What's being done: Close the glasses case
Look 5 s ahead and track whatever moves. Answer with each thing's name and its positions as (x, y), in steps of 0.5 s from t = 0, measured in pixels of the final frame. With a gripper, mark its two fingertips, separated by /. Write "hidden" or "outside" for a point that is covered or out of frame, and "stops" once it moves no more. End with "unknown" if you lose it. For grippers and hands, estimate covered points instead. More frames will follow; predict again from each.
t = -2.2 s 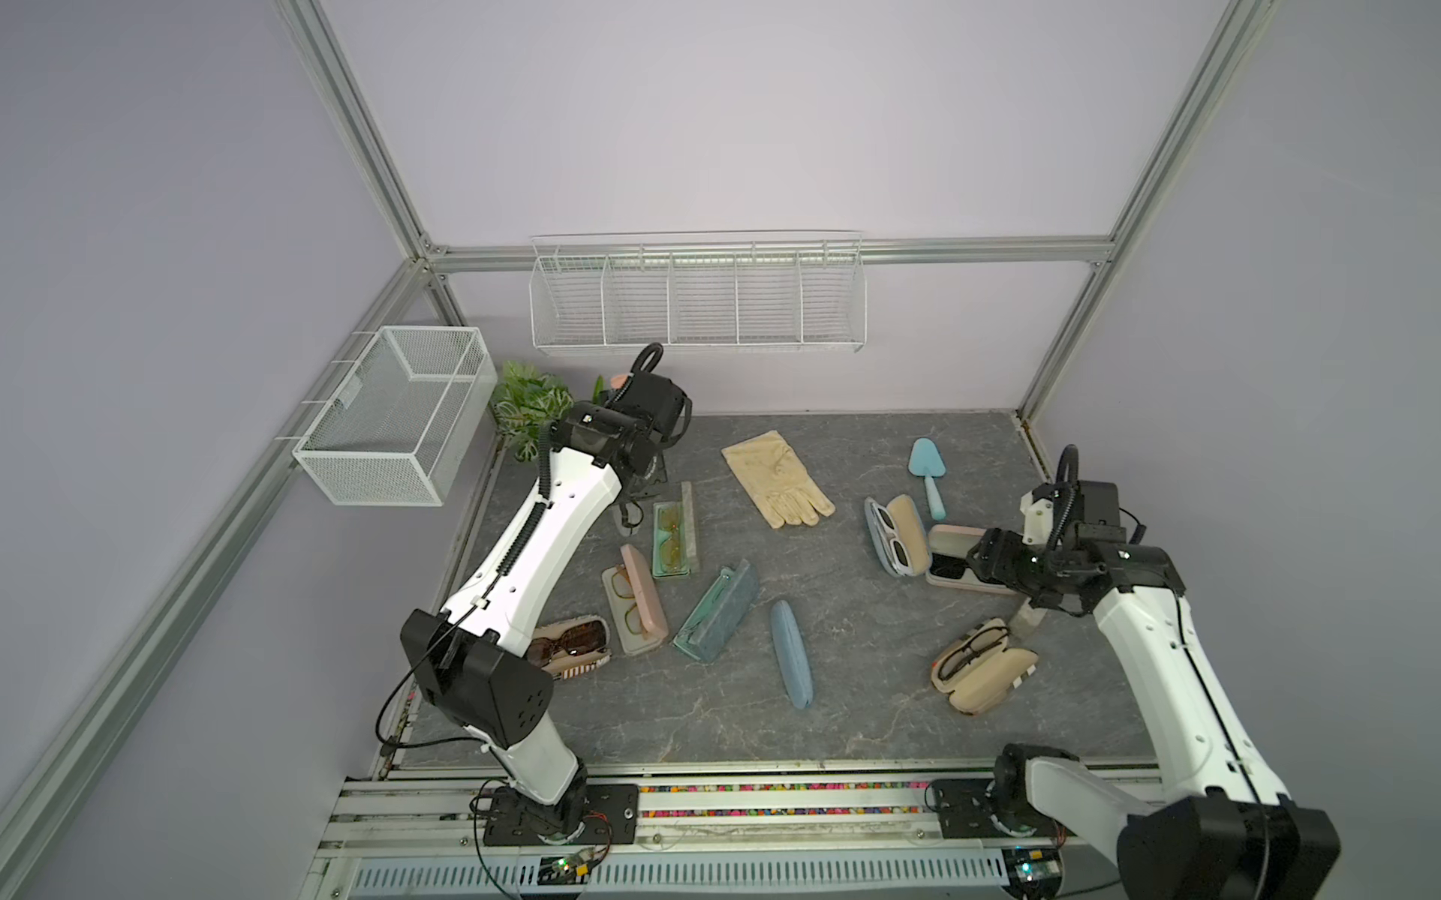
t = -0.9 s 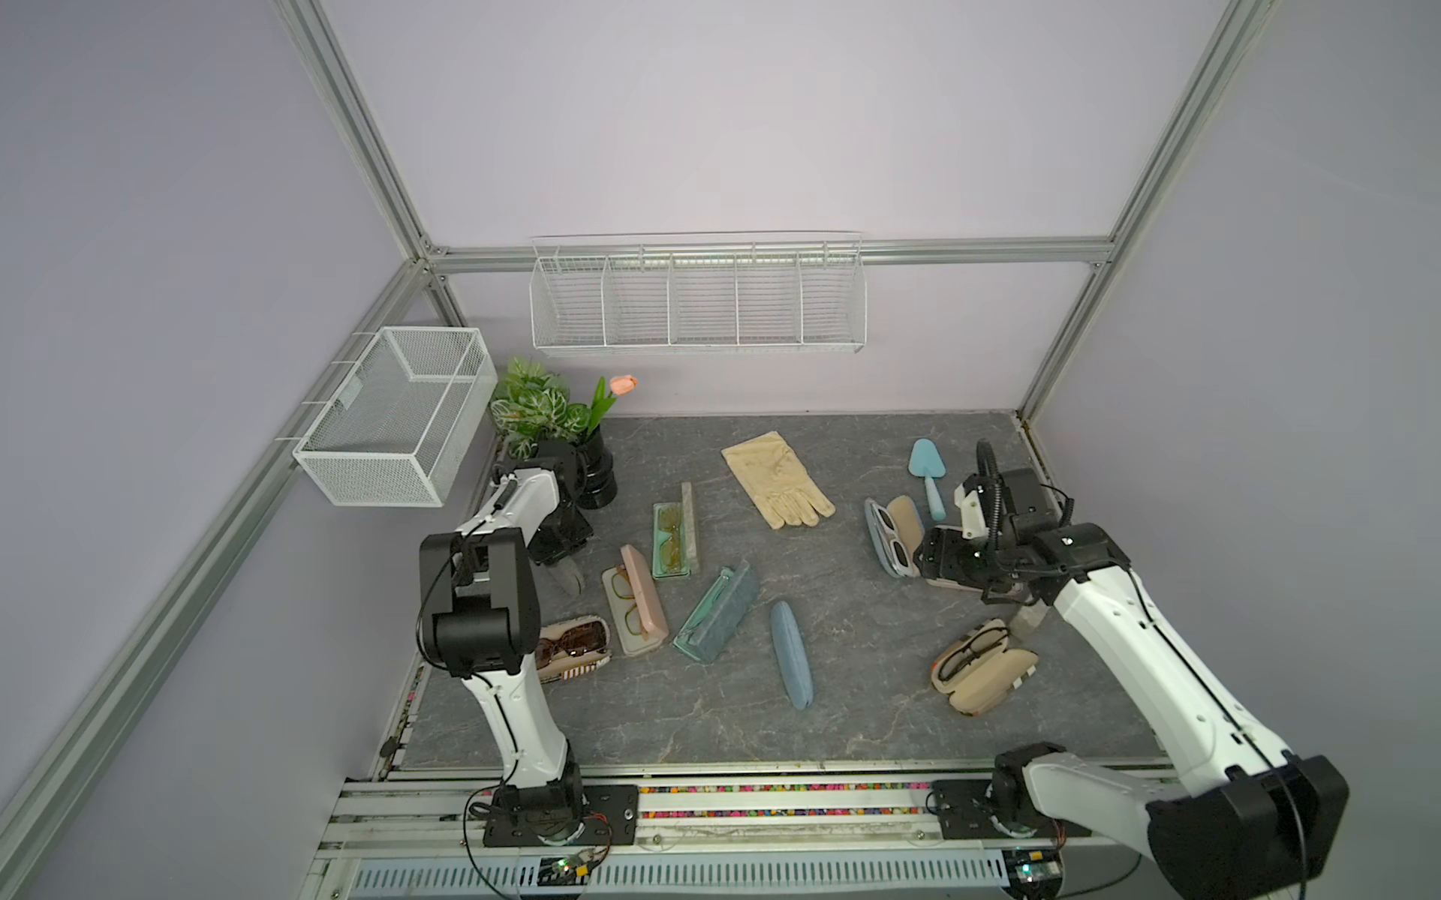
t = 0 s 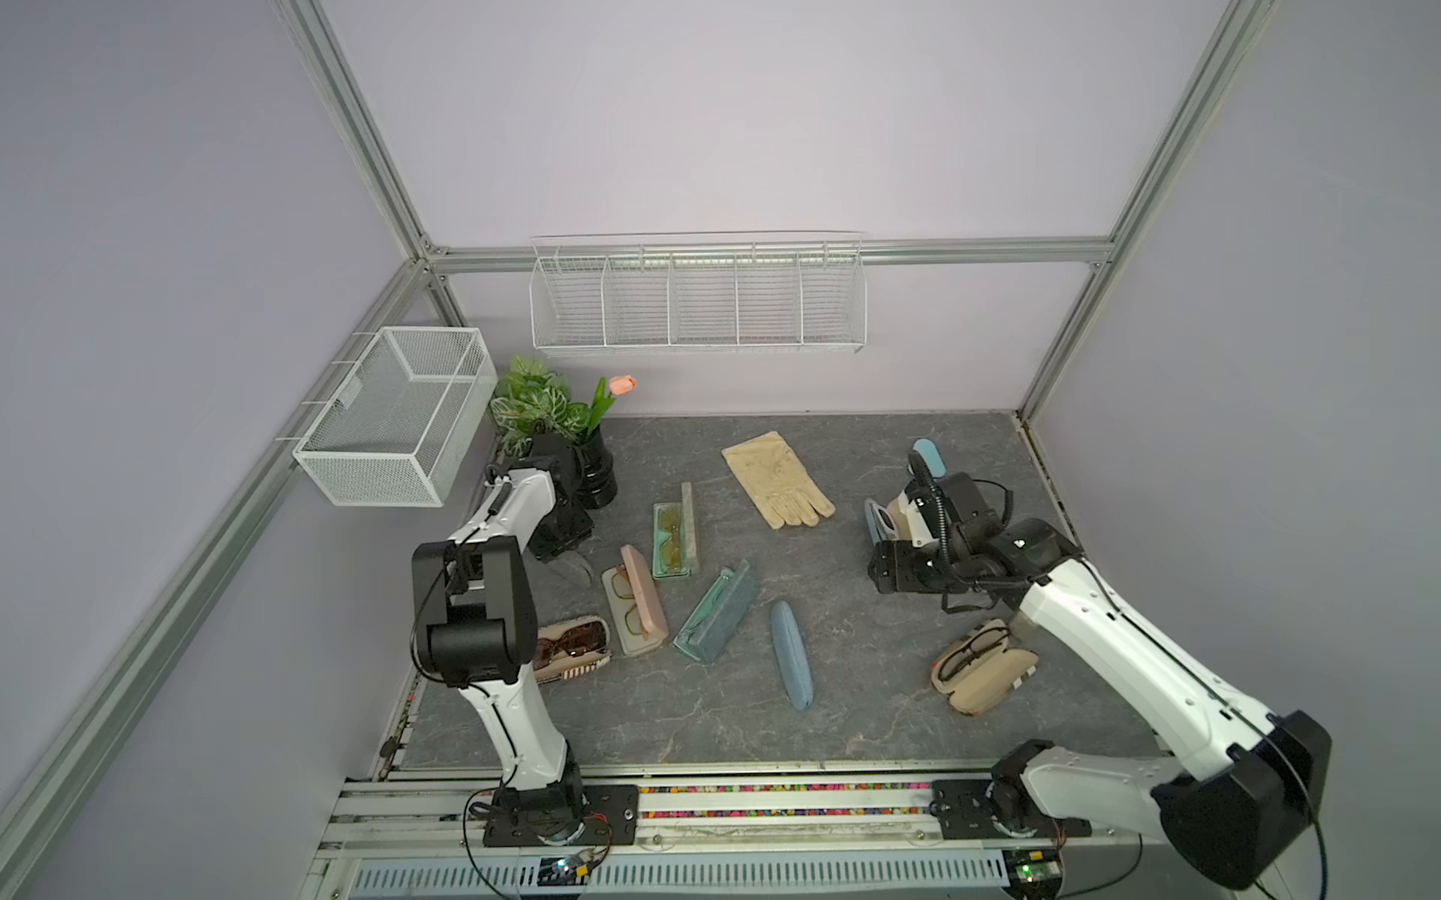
blue oval glasses case: (790, 652) (790, 652) (790, 652) (792, 652) (856, 566) (933, 487) (989, 474) (1006, 490) stops
robot's left gripper: (554, 557)/(575, 544) (578, 550)/(606, 534) (597, 586)/(627, 569) (622, 610)/(653, 594) (626, 607)/(656, 590) (637, 598)/(668, 583) (673, 586)/(704, 575) (681, 582)/(712, 572) stops
robot's right gripper: (870, 571)/(916, 572) (820, 613)/(866, 603) (787, 656)/(830, 641) (784, 665)/(804, 658) (811, 605)/(827, 602) (943, 484)/(959, 488) (987, 461)/(1000, 468) (1006, 486)/(1021, 495) (999, 498)/(1015, 509) (993, 504)/(1021, 522) (957, 467)/(991, 483)

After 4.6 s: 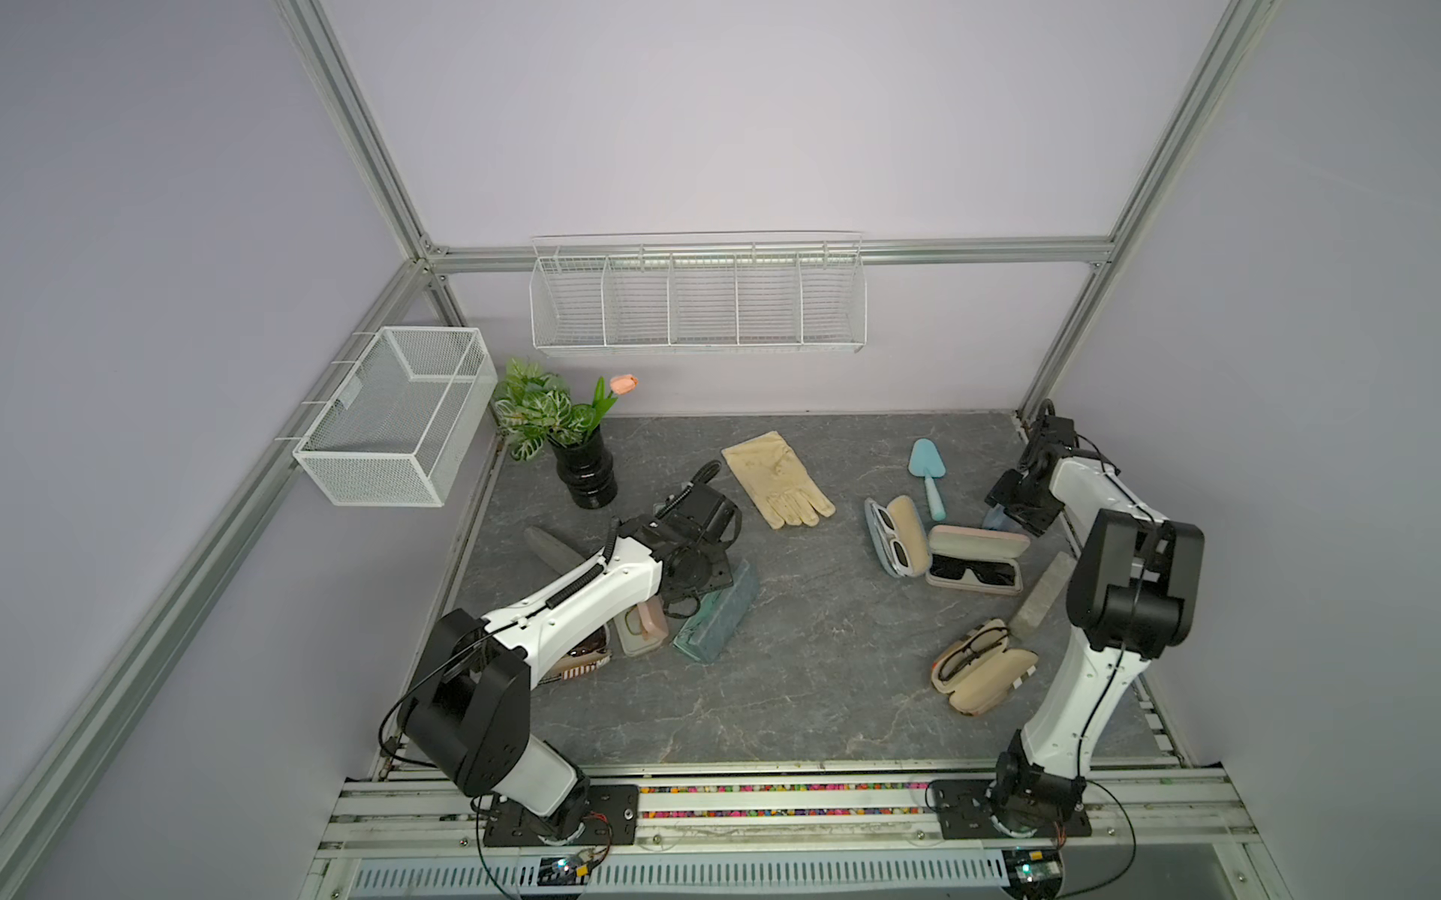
teal folding glasses case: (716, 612) (716, 612) (716, 612) (716, 612) (716, 612) (720, 614) (724, 617) (729, 618) (741, 615) stops
robot's left gripper: (691, 584)/(722, 574) (684, 570)/(716, 561) (643, 575)/(676, 562) (628, 592)/(661, 578) (625, 600)/(659, 586) (622, 602)/(656, 588) (621, 605)/(656, 590) (626, 603)/(660, 589) (637, 606)/(668, 594) (680, 613)/(680, 613) (695, 624)/(695, 623)
robot's right gripper: (994, 504)/(1023, 524) (919, 474)/(954, 487) (746, 568)/(789, 566) (708, 606)/(753, 601) (700, 609)/(744, 605) (707, 610)/(738, 607) (723, 617)/(743, 614) (744, 610)/(757, 609) (762, 606)/(776, 604) (795, 595)/(797, 595) (782, 610)/(786, 609)

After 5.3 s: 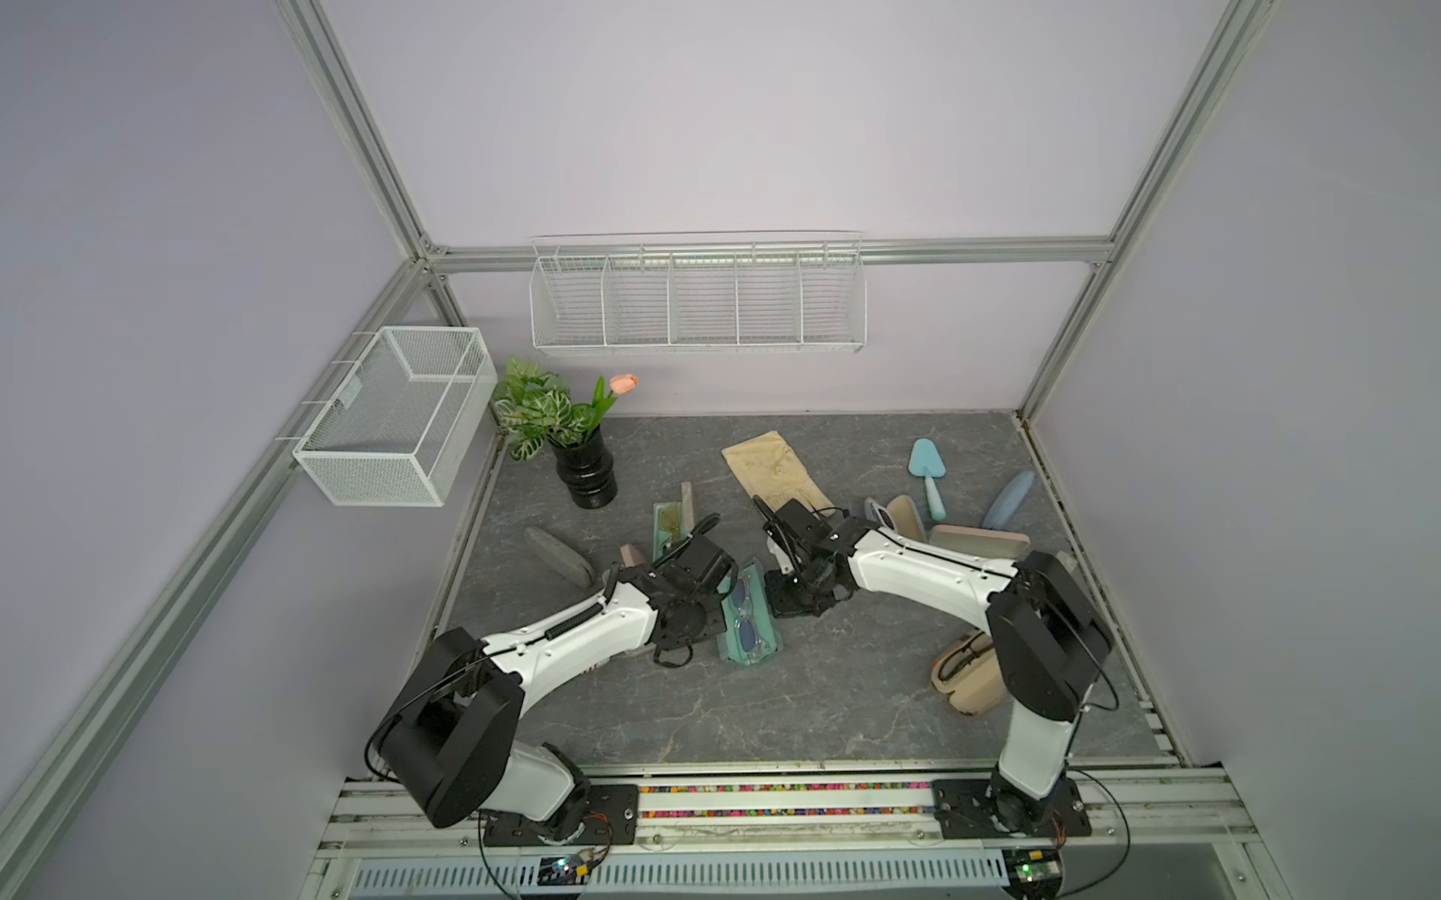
teal folding glasses case: (748, 614) (750, 614) (750, 614) (745, 614) (744, 614) (743, 614) (744, 614) (759, 608) (818, 577) (842, 573) (842, 578)
robot's left gripper: (702, 627)/(702, 627) (712, 628)/(712, 628) (719, 622)/(720, 622) (729, 618)/(729, 618) (728, 608)/(728, 608) (678, 583)/(709, 574) (614, 602)/(649, 588) (611, 609)/(646, 595) (623, 607)/(657, 593) (627, 613)/(661, 600) (628, 621)/(666, 607)
robot's right gripper: (775, 611)/(779, 610) (772, 614)/(777, 614) (770, 616)/(775, 615) (756, 618)/(761, 618) (755, 609)/(770, 608) (741, 605)/(776, 598) (730, 624)/(765, 614) (742, 619)/(759, 614) (826, 558)/(845, 557) (833, 583)/(850, 582) (827, 585)/(851, 583)

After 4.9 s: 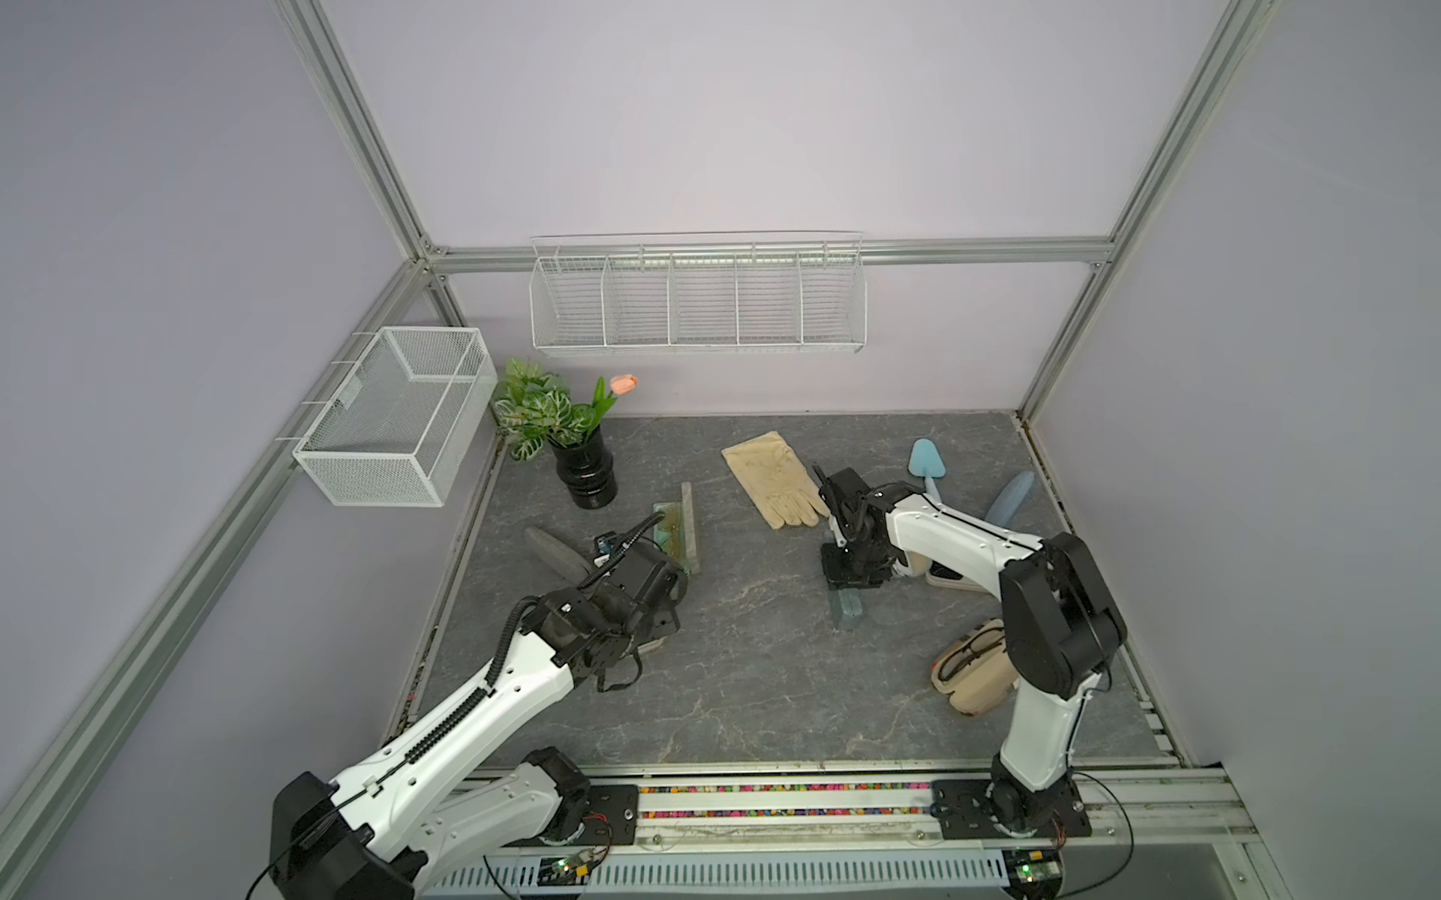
pink glasses case: (635, 601) (635, 601) (635, 601) (666, 604) (698, 607) (729, 610) (746, 611) stops
robot's left gripper: (629, 619)/(665, 605) (612, 623)/(650, 606) (628, 619)/(657, 609) (651, 612)/(660, 609) (667, 623)/(675, 621) (729, 632)/(737, 630) (767, 623)/(775, 622) (772, 621)/(779, 620) (764, 614)/(781, 611) (752, 606)/(773, 602) (720, 624)/(721, 624)
robot's right gripper: (830, 587)/(851, 586) (826, 571)/(856, 569) (838, 556)/(870, 555) (841, 557)/(874, 556) (842, 563)/(875, 561) (849, 557)/(883, 556) (856, 563)/(890, 562) (857, 569)/(891, 568) (855, 569)/(889, 569) (852, 569)/(886, 569) (830, 568)/(836, 567)

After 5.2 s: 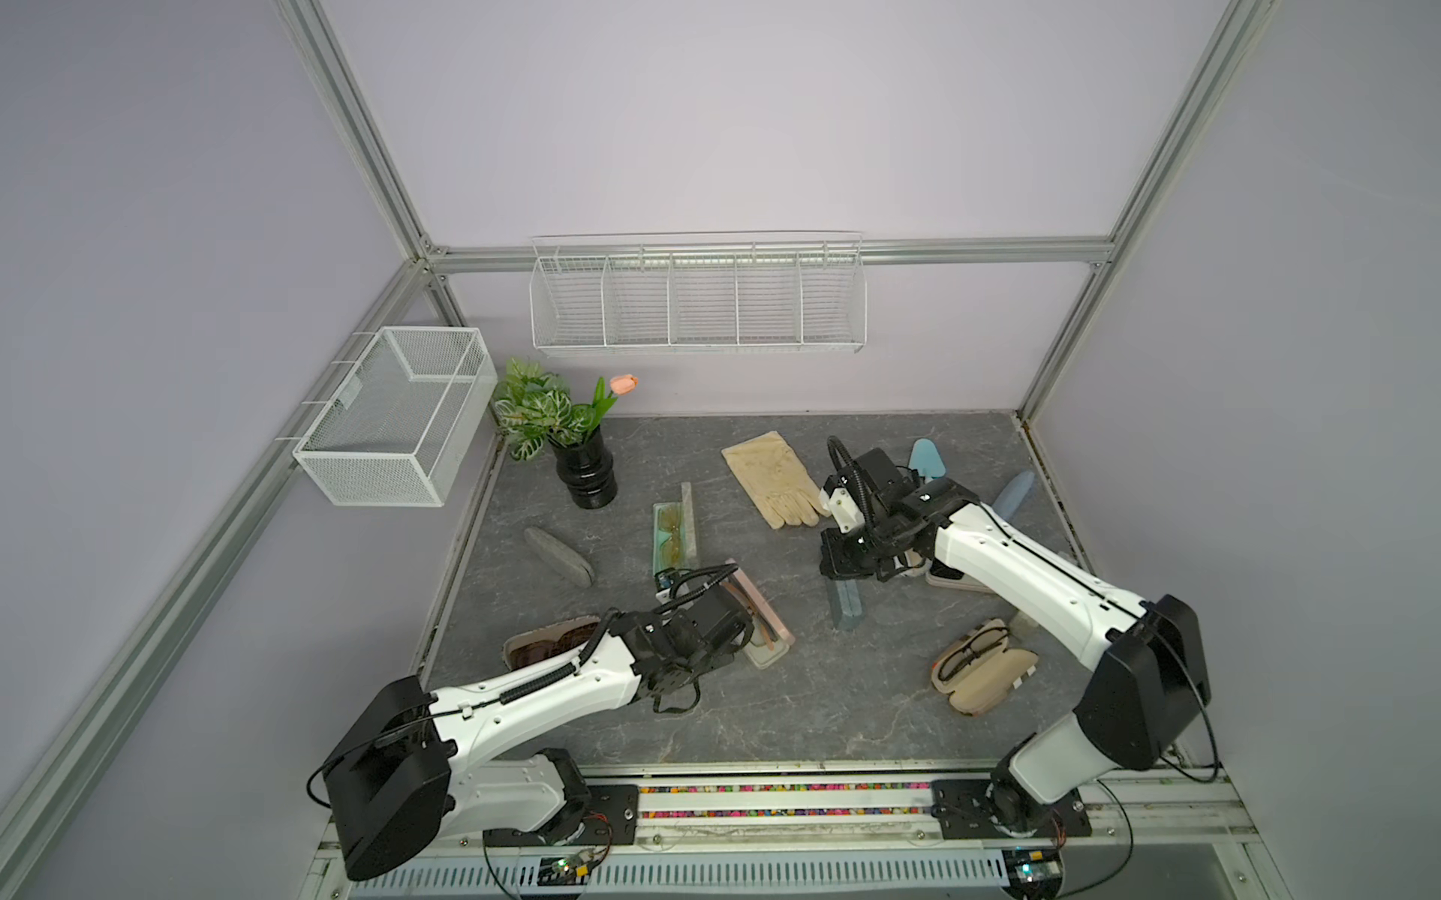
pink glasses case: (754, 617) (754, 617) (754, 617) (749, 617) (743, 617) (736, 617) (726, 615) stops
robot's left gripper: (704, 644)/(705, 644) (703, 664)/(704, 664) (726, 646)/(727, 646) (725, 644)/(725, 643) (721, 644)/(722, 643) (716, 640)/(717, 639) (715, 640)/(716, 640) (707, 636)/(707, 636) (662, 652)/(663, 652) (674, 641)/(674, 641) (690, 628)/(691, 628)
robot's right gripper: (821, 571)/(825, 571) (810, 572)/(815, 572) (796, 588)/(802, 588) (765, 608)/(771, 607) (749, 616)/(756, 615) (743, 616)/(750, 615) (740, 615)/(748, 614) (744, 612)/(752, 610) (744, 606)/(753, 604) (733, 602)/(741, 600) (725, 609)/(733, 607)

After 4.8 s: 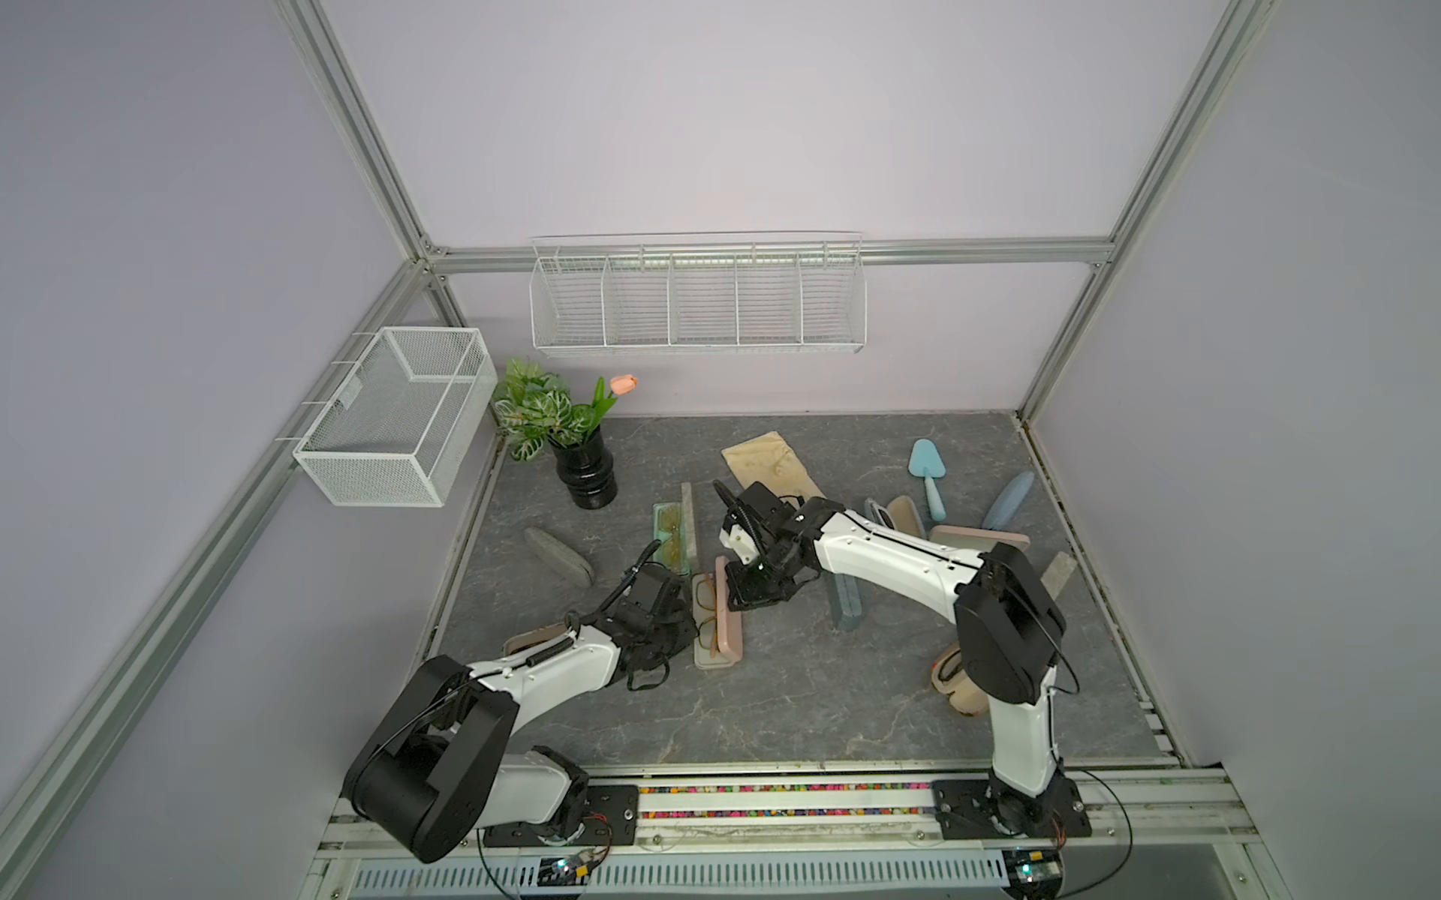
pink glasses case: (716, 614) (716, 616) (716, 617) (716, 617) (718, 616) (722, 615) (733, 611) (758, 601) (783, 592) (795, 587) (795, 587)
robot's left gripper: (685, 633)/(686, 632) (690, 628)/(691, 628) (691, 628)/(691, 628) (689, 630)/(690, 629) (643, 630)/(670, 612) (612, 650)/(642, 629) stops
robot's right gripper: (730, 608)/(739, 606) (719, 612)/(728, 610) (710, 619)/(719, 617) (713, 612)/(746, 605) (696, 628)/(747, 613) (695, 640)/(746, 625) (723, 636)/(761, 625) (778, 609)/(817, 601) (754, 573)/(800, 562) (686, 543)/(719, 534) (674, 553)/(700, 546)

